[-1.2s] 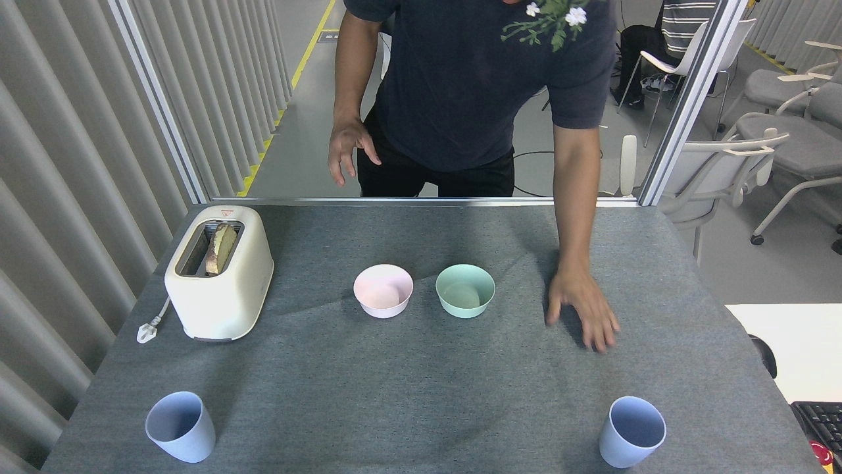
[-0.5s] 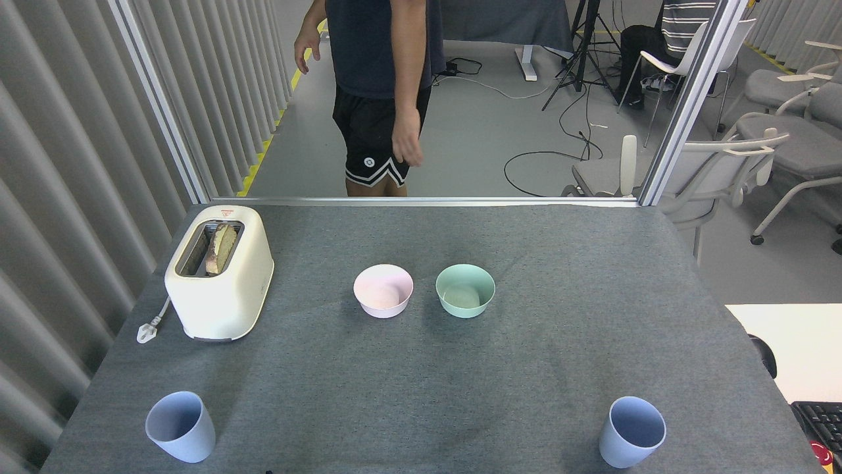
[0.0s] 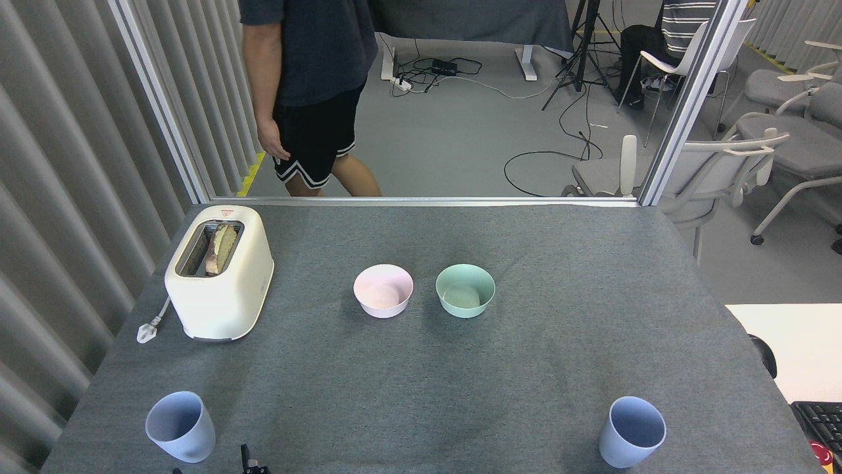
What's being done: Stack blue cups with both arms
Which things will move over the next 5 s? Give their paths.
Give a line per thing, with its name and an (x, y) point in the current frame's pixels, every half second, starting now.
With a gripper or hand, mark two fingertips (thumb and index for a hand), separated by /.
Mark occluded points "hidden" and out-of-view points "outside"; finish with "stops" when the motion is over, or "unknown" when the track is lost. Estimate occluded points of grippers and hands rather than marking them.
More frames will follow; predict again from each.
blue cup: (182, 427) (182, 427) (182, 427) (181, 426) (200, 418) (274, 406) (400, 416) (412, 412) stops
left gripper: (176, 470)/(243, 446) (166, 461)/(232, 434) (157, 453)/(222, 425) (151, 446)/(214, 416) (176, 437)/(234, 408) (252, 426)/(306, 404) (374, 421)/(427, 424) (384, 416)/(438, 423) (385, 419)/(443, 436) outside outside
hand on the right: (288, 158)/(278, 163) outside (210, 67)/(207, 83) (217, 43)/(213, 53) outside outside outside outside outside outside outside

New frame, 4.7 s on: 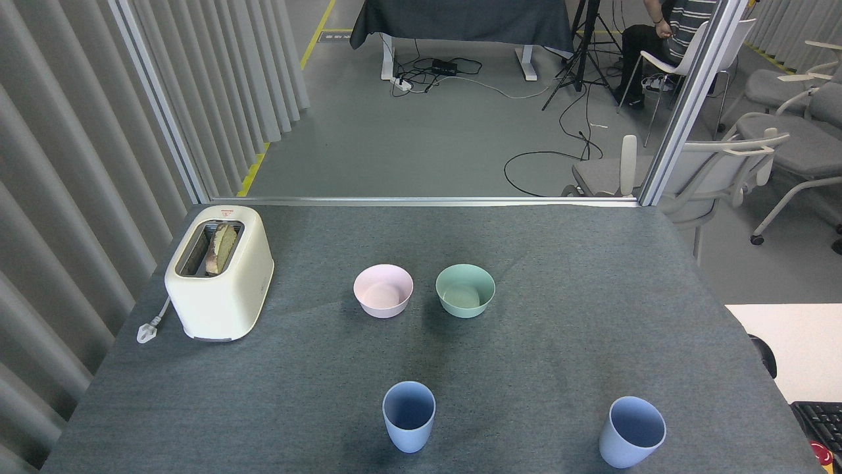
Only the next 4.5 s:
blue cup: (631, 432) (631, 432) (631, 432) (633, 425) (561, 362) (455, 352) (410, 369) (412, 379) (411, 393) (410, 399)
right gripper: outside (614, 469)/(679, 473) (595, 445)/(658, 448) (599, 426)/(657, 443) (529, 368)/(587, 378) (425, 364)/(484, 362) (381, 384)/(440, 376) (383, 394)/(442, 386) (383, 377)/(446, 359) (479, 404)/(543, 391)
hand on the right: outside outside outside outside outside outside outside outside (360, 3)/(364, 13) (378, 10)/(382, 21)

